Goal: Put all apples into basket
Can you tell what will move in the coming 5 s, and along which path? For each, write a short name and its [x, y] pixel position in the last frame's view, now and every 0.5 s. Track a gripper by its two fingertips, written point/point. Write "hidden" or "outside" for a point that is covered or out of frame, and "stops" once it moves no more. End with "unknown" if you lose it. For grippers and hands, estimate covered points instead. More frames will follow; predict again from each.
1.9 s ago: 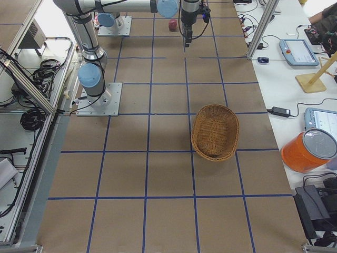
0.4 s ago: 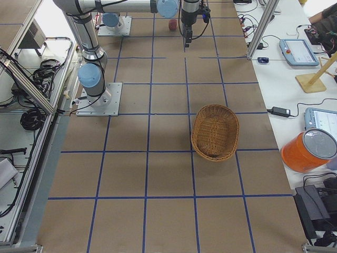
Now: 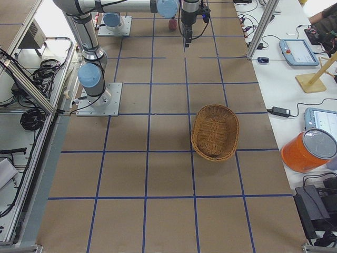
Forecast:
red apple: [173, 25] [173, 25] [173, 25] [179, 35] [185, 44] [187, 53] [187, 53] [187, 54] [187, 54] [187, 54] [191, 58]
robot's left gripper: [173, 12]/[173, 18] [173, 20]/[173, 26] [174, 23]/[174, 29] [182, 26]/[183, 31] [184, 43]/[187, 48] [185, 50]/[189, 56] [188, 34]/[192, 40] [188, 10]/[190, 16] outside/[185, 3] outside/[177, 2] [175, 3]/[172, 8]
robot's right gripper: [185, 36]/[187, 47] [185, 36]/[187, 47] [185, 36]/[187, 47] [185, 37]/[187, 47] [185, 37]/[187, 47] [185, 37]/[187, 47] [184, 37]/[185, 47] [185, 30]/[189, 41] [190, 40]/[195, 49] [188, 48]/[193, 57] [185, 52]/[189, 61]

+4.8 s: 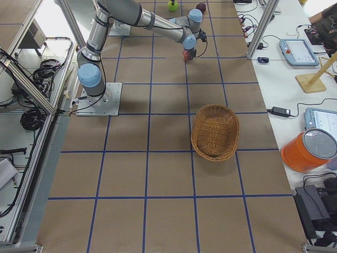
red apple: [187, 55] [196, 63] [205, 72] [213, 89] [217, 128] [219, 135] [223, 132] [226, 130] stops
green apple: [173, 6] [176, 4] [180, 3] [184, 6] [188, 25] [188, 40] [189, 47] [188, 52] stops
robot's left gripper: [176, 0]/[173, 5] [174, 6]/[171, 10] [175, 3]/[174, 7] [184, 5]/[184, 9] [188, 27]/[190, 32] [182, 46]/[185, 52] [184, 47]/[188, 53] [188, 38]/[193, 43] [194, 18]/[200, 23] [198, 1]/[199, 7] outside/[203, 1]
robot's right gripper: [186, 51]/[191, 59] [186, 52]/[189, 60] [199, 53]/[201, 61] [213, 84]/[216, 94] [215, 125]/[220, 136] [216, 134]/[221, 146] [219, 123]/[225, 137] [215, 93]/[219, 106] [204, 58]/[206, 69] [193, 39]/[192, 48] [188, 44]/[187, 53]

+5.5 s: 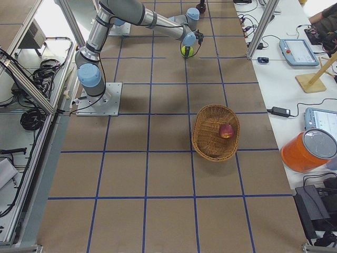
green apple: [187, 51] [196, 48] [213, 69] [217, 92] [219, 115] [219, 118] stops
dark red apple: [201, 8] hidden [198, 3] [193, 21] [187, 43] [185, 49] [183, 53] [182, 53] [182, 53] [181, 53] [185, 50]
robot's left gripper: [203, 4]/[202, 10] [202, 6]/[201, 11] [199, 1]/[199, 5] [193, 14]/[196, 17] [187, 42]/[191, 45] [181, 50]/[186, 54] [182, 30]/[188, 35] outside/[176, 5] outside outside outside
robot's right gripper: [186, 51]/[186, 58] [194, 48]/[194, 56] [213, 68]/[214, 77] [215, 101]/[217, 112] [217, 113]/[220, 125] [220, 100]/[224, 113] [213, 69]/[216, 81] [196, 42]/[199, 52] [185, 42]/[186, 50] [182, 51]/[183, 59] [183, 51]/[185, 60]

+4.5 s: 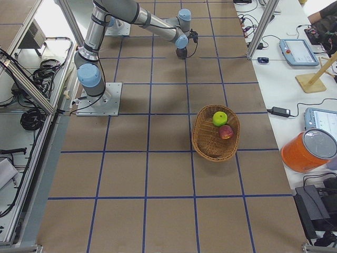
dark red apple: [181, 53] [185, 50] [190, 47] [197, 63] [208, 94] [218, 125] [214, 137] [205, 144] stops
robot's right gripper: [182, 51]/[183, 60] [183, 51]/[185, 59] [185, 46]/[186, 53] [205, 52]/[207, 60] [218, 90]/[221, 100] [220, 127]/[225, 138] [219, 121]/[225, 135] [217, 73]/[223, 85] [199, 30]/[202, 40] [185, 31]/[188, 41] [189, 35]/[190, 45]

